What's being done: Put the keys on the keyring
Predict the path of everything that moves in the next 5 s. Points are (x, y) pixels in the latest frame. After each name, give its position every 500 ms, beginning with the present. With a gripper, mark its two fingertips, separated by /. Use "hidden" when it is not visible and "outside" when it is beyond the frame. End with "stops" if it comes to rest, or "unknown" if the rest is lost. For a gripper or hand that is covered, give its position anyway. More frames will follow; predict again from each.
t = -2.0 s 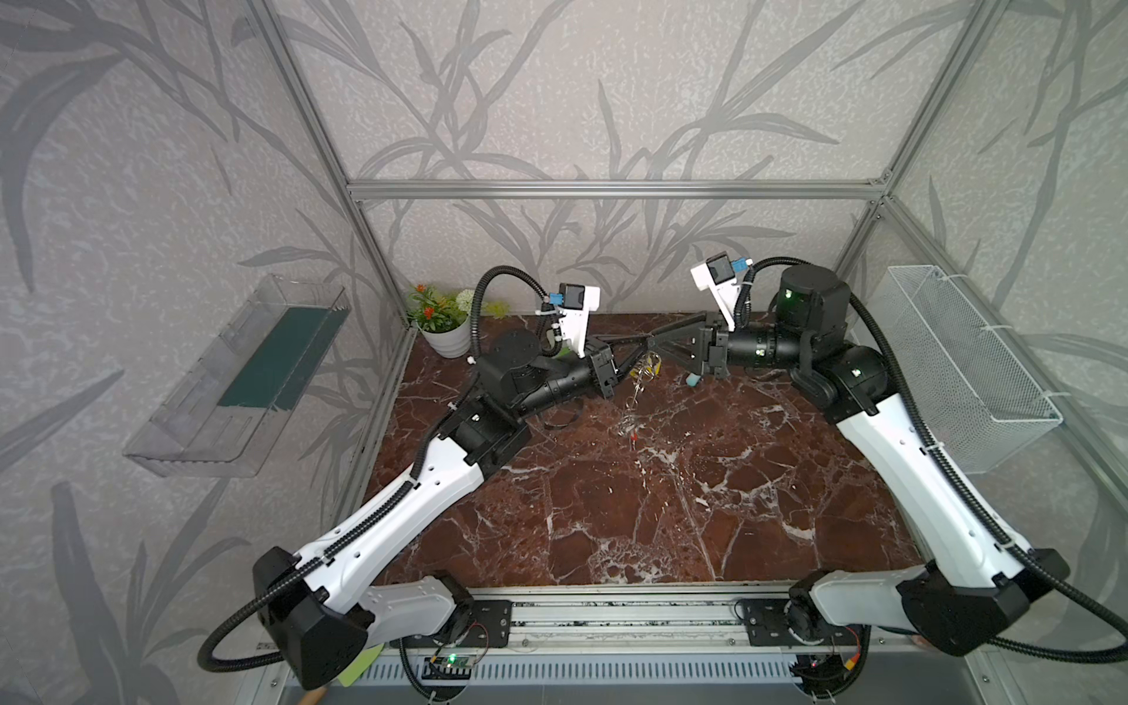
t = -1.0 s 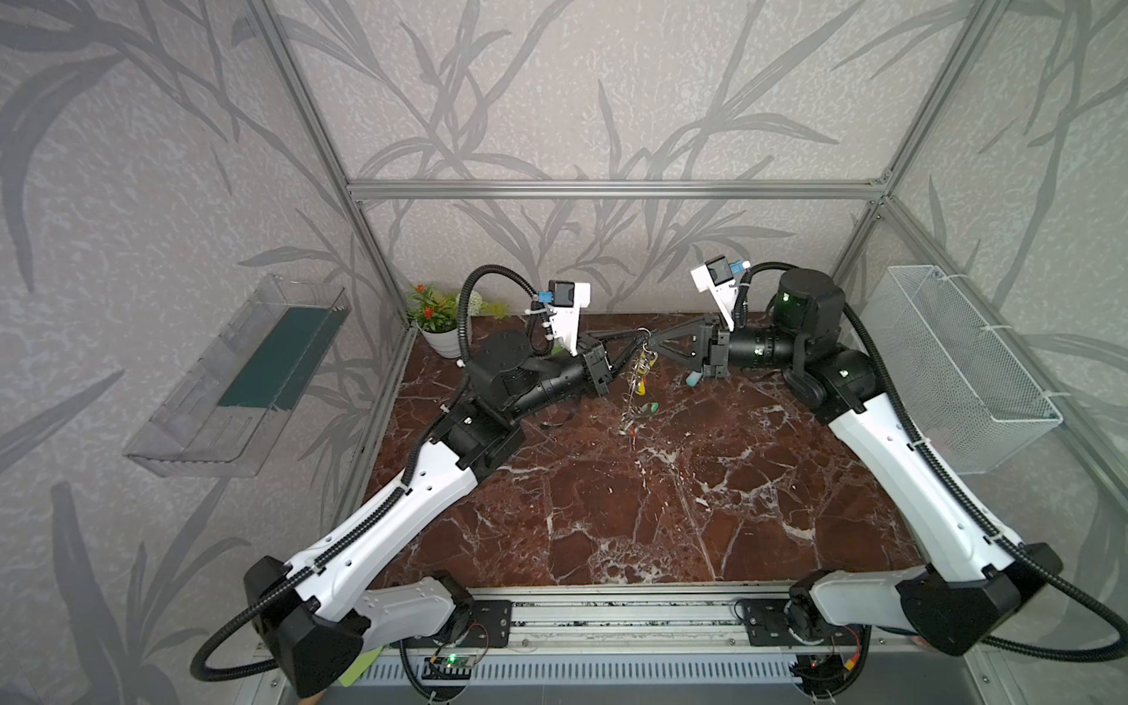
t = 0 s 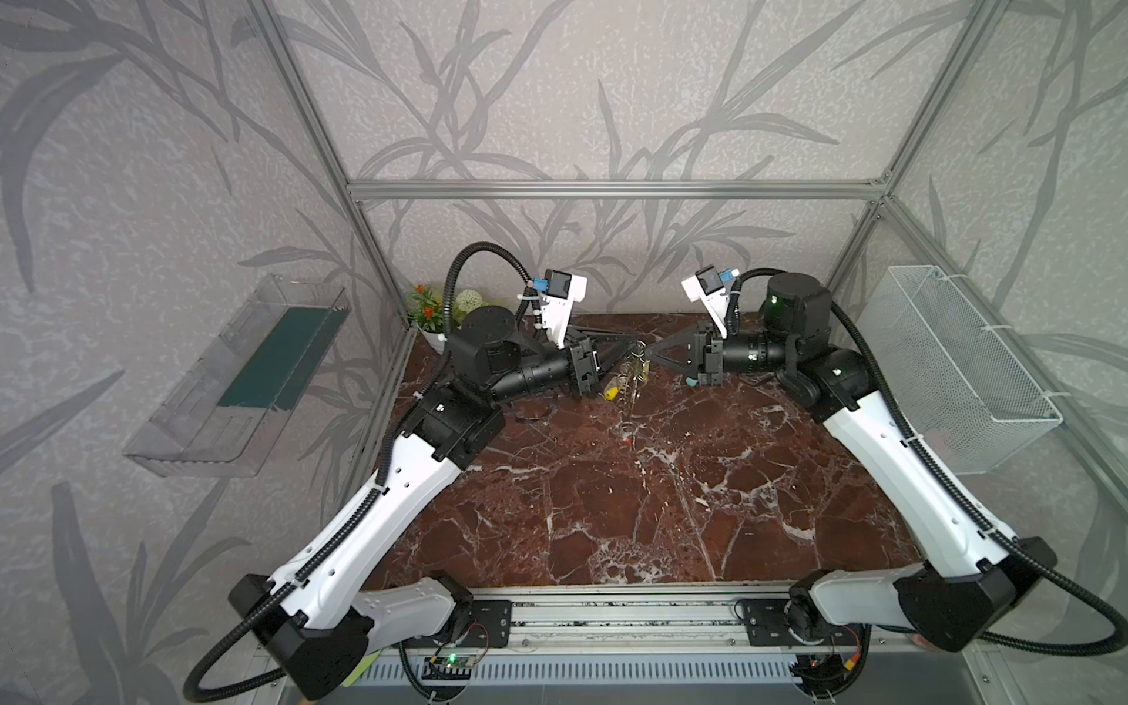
yellow-tagged key: (613, 390) (643, 378) (635, 383) (597, 395) (615, 379) (621, 376) (610, 378) (642, 365) (647, 365) (645, 365) (657, 363)
left gripper: (636, 340)/(636, 345) (640, 342)/(640, 348) (640, 349)/(640, 354) (641, 350)/(641, 355) (632, 337)/(632, 342) (631, 330)/(631, 336) (635, 329)/(635, 335) (638, 328)/(638, 333) (641, 322)/(641, 327) (648, 319)/(648, 324) (652, 329)/(652, 334)

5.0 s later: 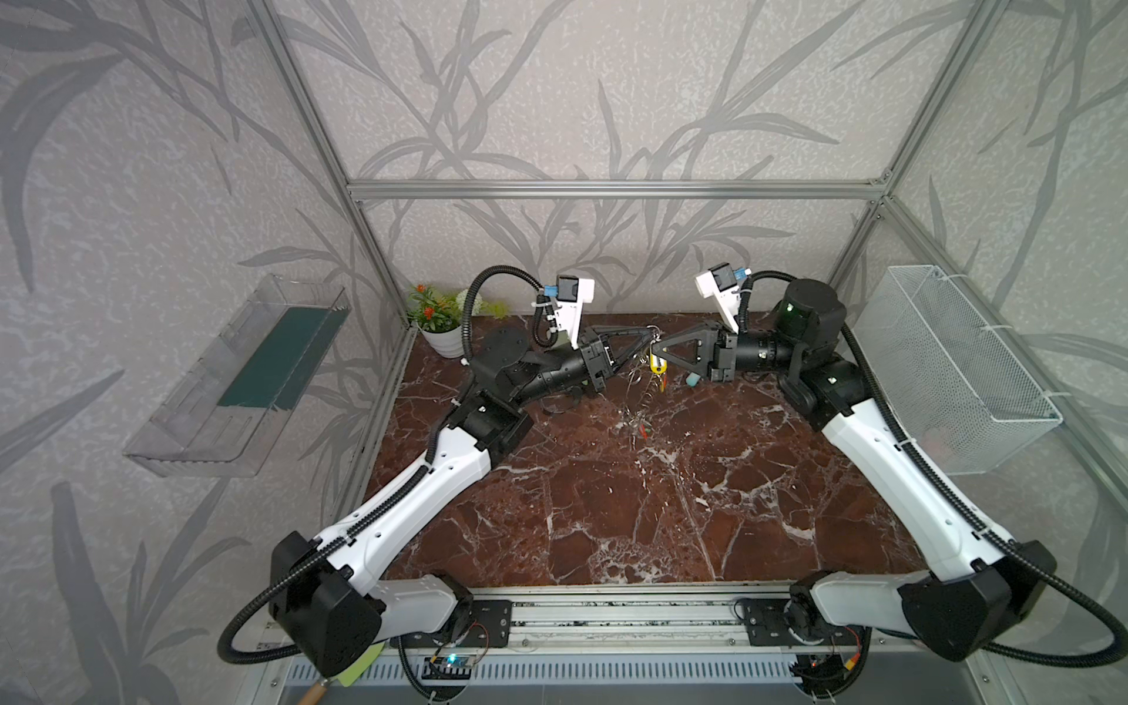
large metal keyring with tags: (640, 374) (645, 374) (646, 376) (646, 377) (642, 376) (620, 392) (609, 422) (615, 438) (605, 433) stops
yellow-tagged key: (657, 363) (661, 367) (642, 372) (625, 377) (612, 378) (605, 395) (620, 417) (629, 427) (644, 428) stops
left gripper: (652, 330)/(652, 335) (650, 333)/(650, 338) (648, 335)/(648, 340) (645, 335)/(645, 340) (636, 330)/(636, 335) (622, 349)/(622, 355) (614, 396)/(614, 405) (615, 400)/(616, 412) (596, 372)/(603, 393) (495, 391)/(505, 412) (415, 453)/(432, 458)
right gripper: (654, 345)/(654, 351) (656, 347)/(656, 352) (657, 348)/(657, 353) (658, 349)/(658, 354) (662, 348)/(662, 354) (667, 344)/(669, 354) (663, 356)/(676, 376) (665, 365)/(680, 388) (666, 363)/(680, 388) (690, 376)/(696, 399) (724, 412)/(724, 432)

